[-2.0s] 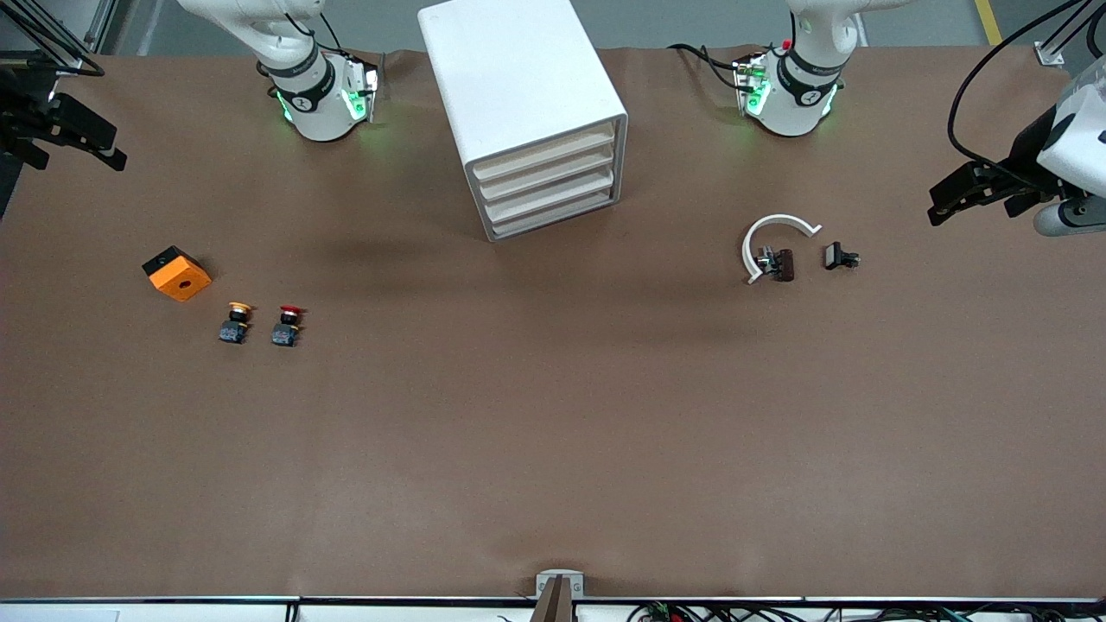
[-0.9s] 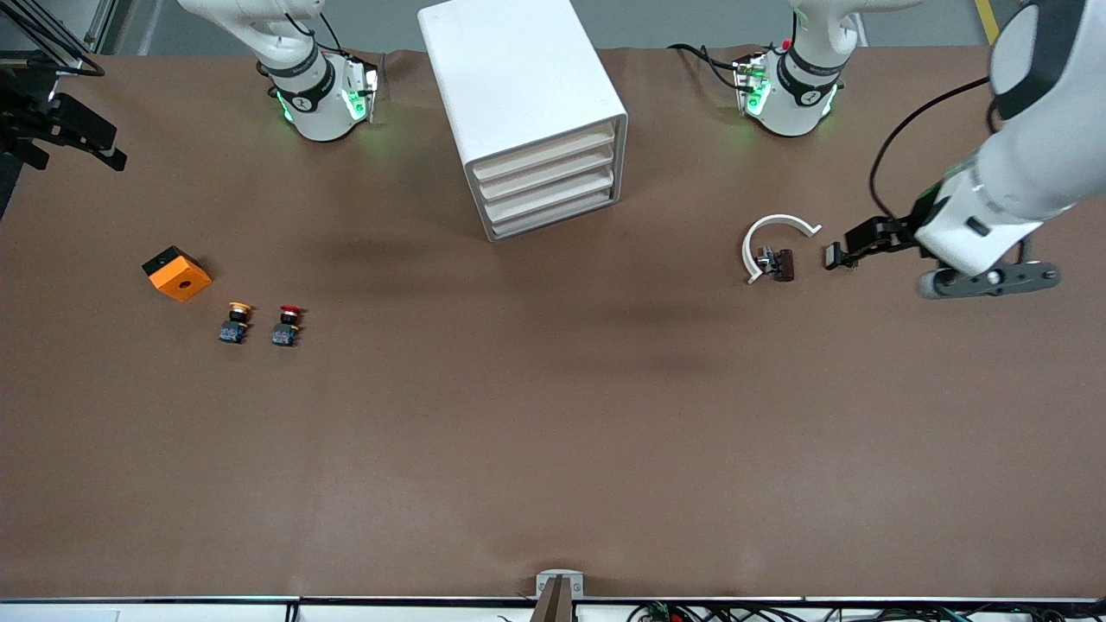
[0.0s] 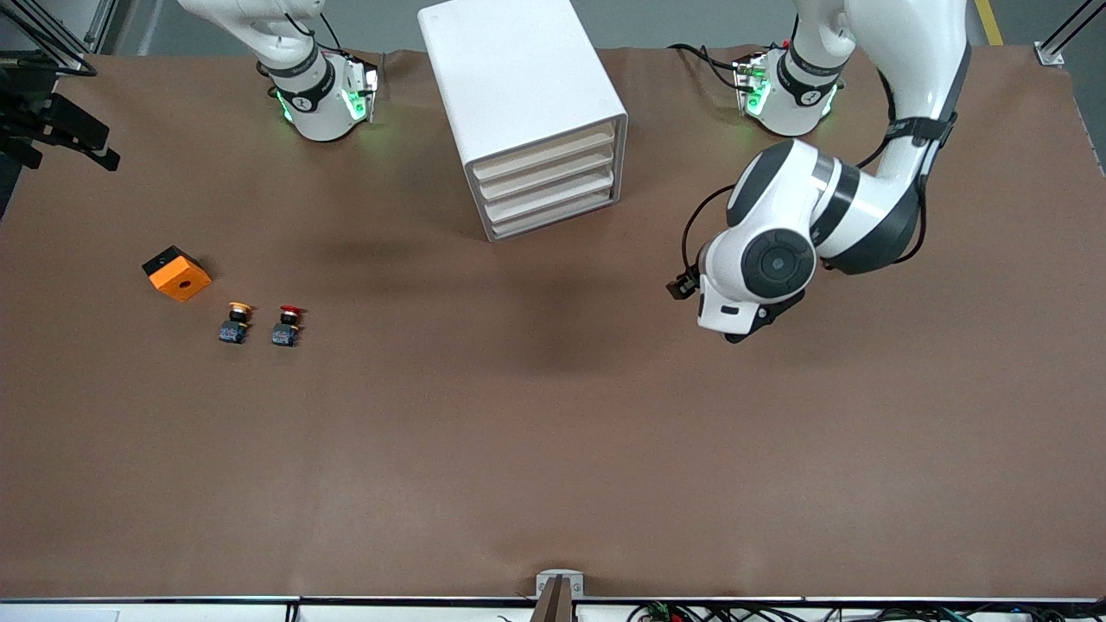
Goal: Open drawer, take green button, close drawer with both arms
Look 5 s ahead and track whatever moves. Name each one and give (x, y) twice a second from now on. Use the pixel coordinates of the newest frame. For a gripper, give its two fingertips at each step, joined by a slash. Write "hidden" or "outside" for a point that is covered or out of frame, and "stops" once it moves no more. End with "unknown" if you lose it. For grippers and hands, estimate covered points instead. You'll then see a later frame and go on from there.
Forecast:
white drawer: (541, 166) (541, 166) (541, 166) (541, 166) (541, 166) (541, 166) (541, 166) (545, 176) (554, 200) (562, 220) (565, 226)
green push button: hidden hidden hidden hidden hidden hidden hidden (572, 181) (581, 201) (590, 223) (593, 230)
robot's left gripper: (682, 279)/(726, 247) (646, 283)/(670, 241) (616, 266)/(630, 225) (587, 241)/(588, 203) (578, 224)/(575, 191) (576, 206)/(574, 182) (569, 191)/(568, 181) (574, 194)/(574, 191) (589, 228)/(588, 224) (595, 248)/(595, 244) (601, 287)/(600, 254)
robot's right gripper: (41, 162)/(114, 164) (31, 157)/(102, 161) (51, 178)/(119, 182) (56, 185)/(124, 189) (73, 203)/(138, 205) (79, 212)/(144, 213) (95, 227)/(157, 229) (86, 227)/(148, 229) (80, 226)/(142, 230) (80, 228)/(140, 232) (109, 224)/(167, 242)

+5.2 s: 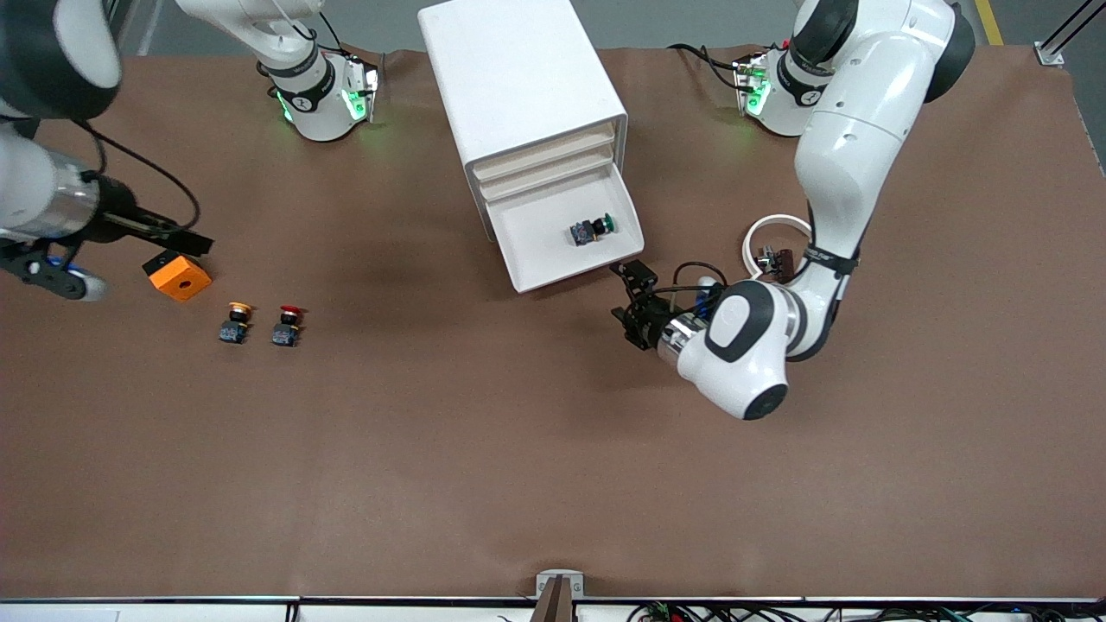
green push button: (593, 230) (593, 230) (593, 230) (593, 230) (593, 230) (593, 230) (593, 230) (594, 233) (580, 243) (560, 254) (539, 265)
robot's left gripper: (615, 307)/(613, 266) (706, 355)/(708, 303) (774, 357)/(797, 303) (844, 332)/(891, 293) (878, 267)/(940, 248) (874, 244)/(939, 231) (836, 266)/(896, 257) (776, 283)/(832, 275) (728, 300)/(780, 294) (673, 318)/(719, 305) (645, 323)/(689, 312)
robot's right gripper: (150, 220)/(206, 245) (275, 192)/(324, 231) (427, 203)/(461, 250) (516, 214)/(538, 261) (549, 213)/(569, 257) (564, 214)/(584, 255) (572, 217)/(592, 256) (578, 223)/(591, 249) (585, 225)/(595, 242) (585, 232)/(597, 248) (527, 254)/(548, 262)

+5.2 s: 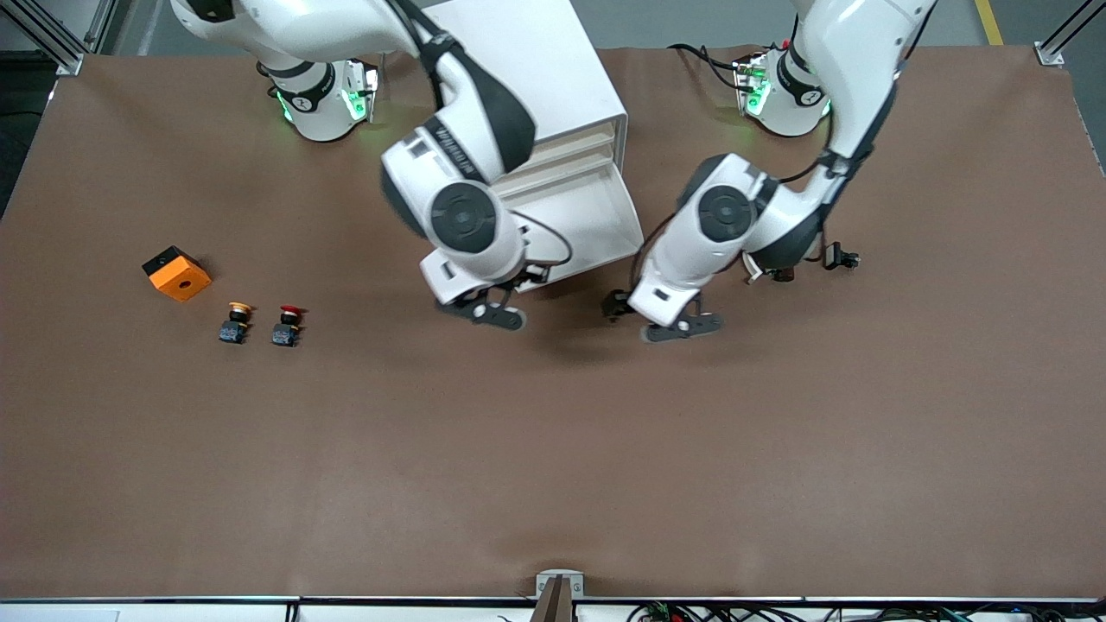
white drawer: (565, 226) (565, 226) (562, 217) (552, 192) (543, 171) stops
green push button: (531, 270) (447, 307) (382, 336) (350, 342) (338, 340) (327, 337) (327, 337) (334, 335) stops
robot's left gripper: (610, 317)/(655, 309) (576, 309)/(620, 304) (561, 276)/(604, 271) (551, 251)/(594, 243) (538, 224)/(580, 216) (531, 214)/(572, 205) (566, 270)/(609, 257) (649, 329)/(696, 305) (763, 356)/(818, 336) (848, 332)/(911, 317) (893, 297)/(963, 284)
robot's right gripper: (499, 271)/(522, 277) (419, 319)/(444, 321) (363, 356)/(386, 358) (339, 353)/(360, 356) (323, 349)/(343, 353) (313, 345)/(332, 349) (313, 346)/(332, 350) (319, 341)/(337, 346) (327, 339)/(346, 343) (314, 336)/(351, 344) (289, 334)/(335, 345)

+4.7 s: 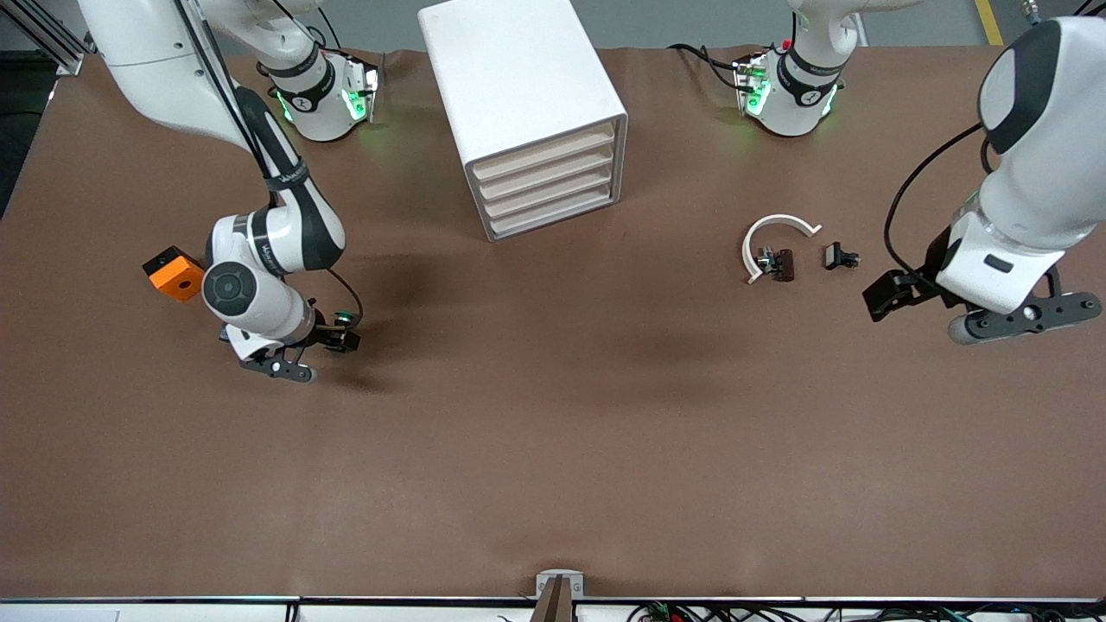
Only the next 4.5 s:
robot's left gripper: (874, 316)/(941, 303) (903, 276)/(975, 264) (918, 202)/(990, 192) (926, 191)/(1001, 186) (929, 190)/(1003, 185) (937, 191)/(1011, 185) (939, 191)/(1013, 185) (943, 187)/(1017, 180) (949, 185)/(1025, 178) (942, 192)/(1018, 185)
robot's right gripper: (306, 335)/(348, 345) (268, 329)/(317, 340) (182, 290)/(240, 296) (92, 245)/(155, 250) (50, 209)/(121, 215) (49, 200)/(122, 203) (55, 188)/(127, 190) (62, 175)/(132, 180) (59, 178)/(130, 184) (52, 177)/(123, 183)

